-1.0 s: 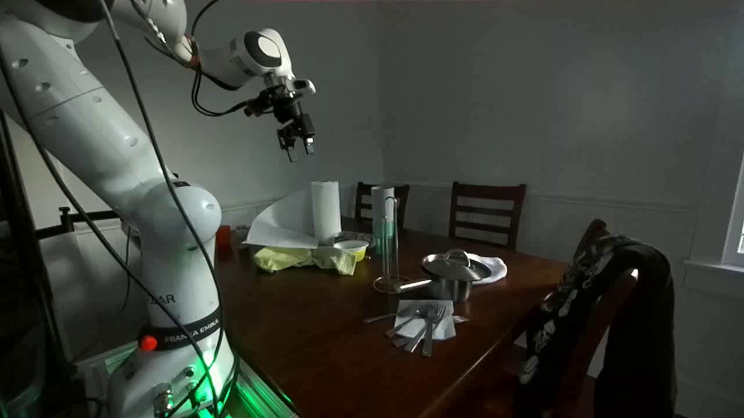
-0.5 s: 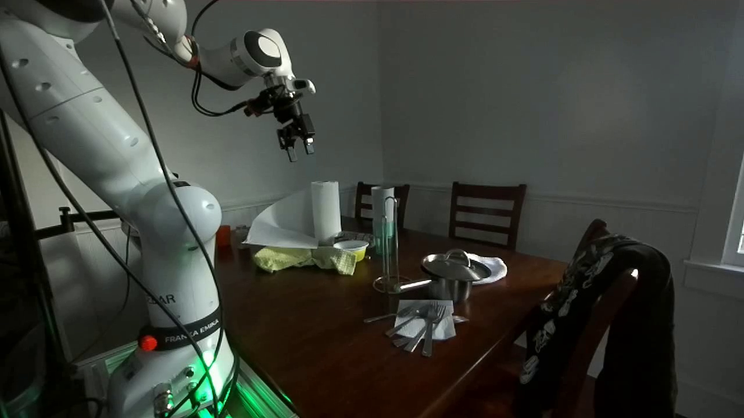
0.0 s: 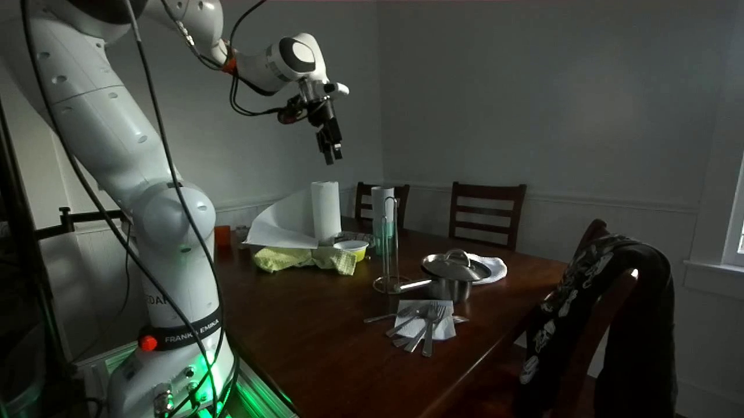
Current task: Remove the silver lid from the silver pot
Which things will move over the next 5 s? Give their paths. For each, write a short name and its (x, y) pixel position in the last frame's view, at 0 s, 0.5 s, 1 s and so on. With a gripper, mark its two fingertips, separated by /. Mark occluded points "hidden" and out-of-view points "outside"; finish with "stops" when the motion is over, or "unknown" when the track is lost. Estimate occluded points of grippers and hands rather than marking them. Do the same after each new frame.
gripper: (340, 158)/(332, 164) (381, 176)/(380, 178) (410, 196)/(417, 195) (415, 202)/(421, 199) (419, 206)/(426, 203) (434, 221)/(439, 218) (448, 235)/(450, 233) (453, 245)/(454, 240) (455, 250)/(456, 244) (459, 256)/(460, 252) (460, 259)/(460, 258)

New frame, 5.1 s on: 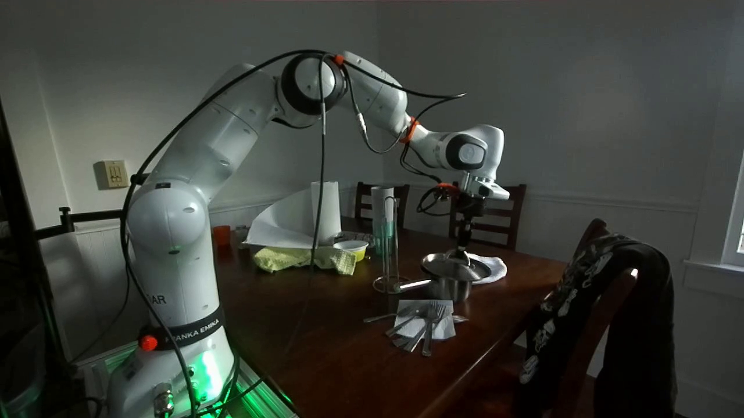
silver pot lid: (456, 266) (451, 239) (432, 226) (421, 233) (416, 243) (422, 252) (422, 260) (419, 264) stops
gripper: (460, 258)/(460, 257) (456, 230)/(456, 229) (435, 216)/(435, 215) (419, 226)/(418, 225) (419, 236)/(418, 235) (424, 245)/(423, 244) (425, 254)/(423, 253) (424, 258)/(422, 257) (423, 261)/(420, 259) (424, 258)/(419, 253) (423, 233)/(416, 228)

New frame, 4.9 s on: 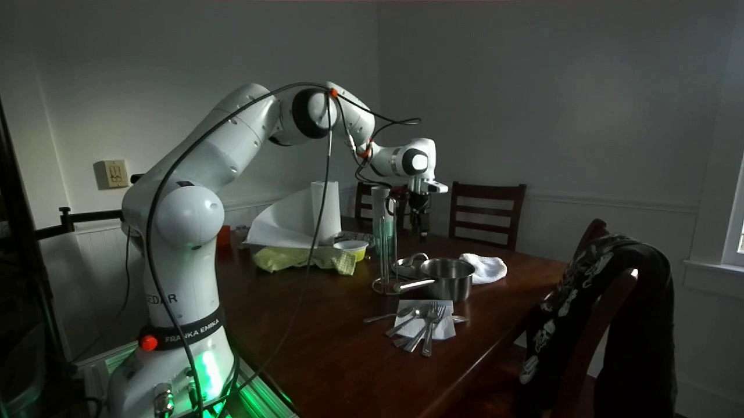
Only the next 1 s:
gripper: (423, 242)/(416, 236) (423, 212)/(416, 208) (421, 179)/(411, 180)

